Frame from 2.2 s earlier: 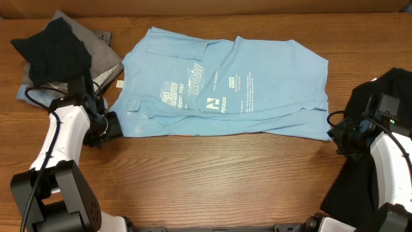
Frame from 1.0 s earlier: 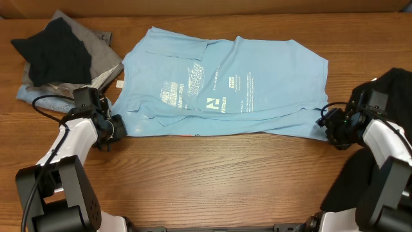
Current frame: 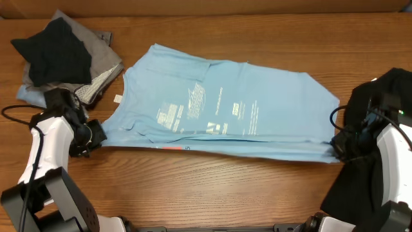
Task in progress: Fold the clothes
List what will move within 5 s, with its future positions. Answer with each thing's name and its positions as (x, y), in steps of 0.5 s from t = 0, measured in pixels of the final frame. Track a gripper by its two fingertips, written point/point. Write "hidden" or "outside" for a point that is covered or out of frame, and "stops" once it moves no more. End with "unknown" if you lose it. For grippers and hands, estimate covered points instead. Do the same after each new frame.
light blue printed T-shirt: (220, 108) (219, 117) (218, 121) (218, 121) (218, 121) (218, 121) (218, 121) (218, 121) (218, 121) (217, 122) (216, 124)
robot's left gripper: (97, 146)/(97, 146) (86, 150)/(97, 143) (124, 113)/(140, 111) (148, 52)/(167, 53) (161, 72)/(177, 72) (169, 73)/(169, 73) (156, 75)/(168, 73) (162, 71)/(165, 70) (164, 72)/(164, 72) (160, 61)/(160, 61) (148, 67)/(148, 67)
robot's right gripper: (337, 157)/(337, 157) (334, 149)/(350, 166) (326, 117)/(339, 132) (328, 85)/(339, 99) (327, 83)/(338, 97) (330, 84)/(341, 98) (332, 84)/(343, 97) (331, 86)/(342, 100) (334, 80)/(346, 94) (334, 87)/(343, 97) (316, 103)/(320, 107)

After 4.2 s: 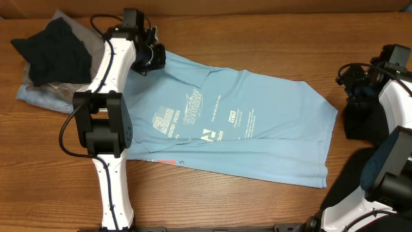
light blue printed T-shirt: (218, 121) (217, 123) (216, 125) (215, 127) (215, 127) (214, 127) (214, 127) (214, 127) (215, 128) (215, 130) (215, 132)
robot's left gripper: (163, 64)/(163, 64) (154, 63)/(154, 62) (144, 68)/(144, 68) (135, 76)/(135, 76) (135, 77)/(135, 77) (135, 78)/(135, 78) (135, 78)/(135, 78) (135, 78)/(135, 78) (134, 80)/(134, 80) (121, 68)/(121, 68) (120, 65)/(120, 65)
robot's right gripper: (338, 80)/(349, 93) (327, 93)/(336, 103) (316, 104)/(316, 104) (314, 127)/(329, 135) (301, 114)/(315, 123) (296, 123)/(306, 130) (297, 115)/(307, 122) (294, 114)/(304, 122) (304, 124)/(304, 125) (333, 112)/(333, 112) (329, 112)/(337, 118)

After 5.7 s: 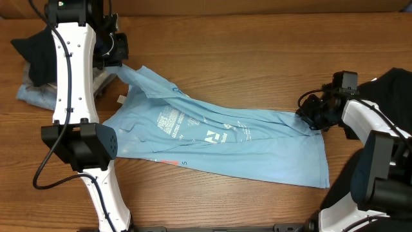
light blue printed T-shirt: (214, 133) (214, 133) (214, 133) (213, 136) (212, 137) (212, 137) (215, 135) (221, 132) (227, 128) (226, 128) (219, 128)
robot's left gripper: (120, 64)/(120, 64) (120, 65)/(120, 65) (120, 69)/(120, 69) (119, 77)/(120, 77) (122, 118)/(122, 118) (106, 117)/(117, 116) (106, 112)/(118, 110) (106, 110)/(118, 108) (108, 109)/(119, 107) stops
robot's right gripper: (298, 113)/(303, 117) (312, 117)/(312, 117) (320, 126)/(320, 126) (344, 134)/(344, 134) (338, 159)/(338, 159) (330, 151)/(344, 168) (310, 157)/(322, 174) (313, 153)/(313, 153) (339, 126)/(339, 126) (334, 130)/(334, 130) (291, 128)/(307, 132)

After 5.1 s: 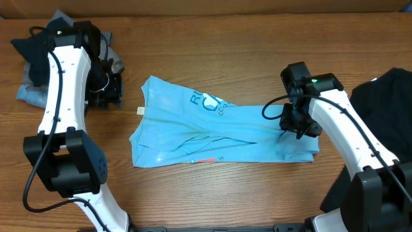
light blue printed T-shirt: (218, 128) (217, 128) (215, 128) (215, 128) (215, 128) (214, 128) (214, 128) (214, 128) (215, 128) (223, 128) (234, 128)
robot's right gripper: (292, 129)/(306, 132) (310, 123)/(328, 135) (301, 143)/(304, 145) (304, 133)/(304, 134) (276, 111)/(289, 121) (310, 119)/(319, 128) (289, 113)/(290, 114) (294, 108)/(302, 117) (297, 134)/(305, 143) (320, 130)/(321, 131) (296, 121)/(296, 121)

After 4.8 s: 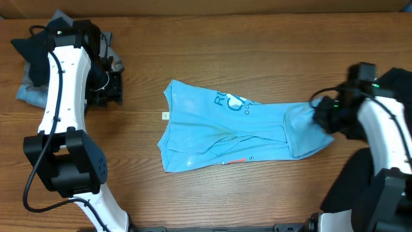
light blue printed T-shirt: (239, 128) (224, 128) (223, 128) (223, 128) (221, 129) (214, 135) (199, 128) (211, 135) stops
robot's left gripper: (108, 106)/(122, 104) (108, 106)/(122, 104) (110, 102)/(128, 98) (142, 109)/(162, 106) (164, 128)/(184, 125) (189, 134)/(189, 133) (154, 100)/(154, 100) (222, 120)/(225, 121) (188, 109)/(221, 114) (176, 109)/(196, 108) (219, 110)/(220, 110)
robot's right gripper: (313, 122)/(314, 122) (271, 124)/(271, 124) (256, 126)/(271, 129) (280, 112)/(283, 113) (276, 115)/(281, 117) (276, 115)/(281, 117) (276, 115)/(281, 117) (277, 115)/(283, 117) (274, 114)/(283, 118) stops

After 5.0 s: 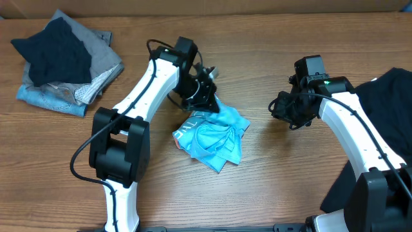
robot's left gripper: (219, 110)/(220, 110) (238, 125)/(256, 126) (188, 108)/(203, 109) (229, 155)/(229, 155) (182, 117)/(198, 118) (173, 114)/(188, 113) (183, 132)/(196, 133) (179, 139)/(182, 140) (173, 138)/(178, 139) (174, 116)/(194, 116) (181, 136)/(188, 135)
robot's right gripper: (273, 114)/(283, 118) (271, 110)/(284, 116) (270, 111)/(284, 116) (271, 111)/(285, 116) (257, 106)/(271, 110) (235, 121)/(241, 120) (264, 113)/(275, 117) (235, 121)/(250, 120) (234, 146)/(236, 146) (243, 136)/(255, 136) (226, 117)/(230, 117)

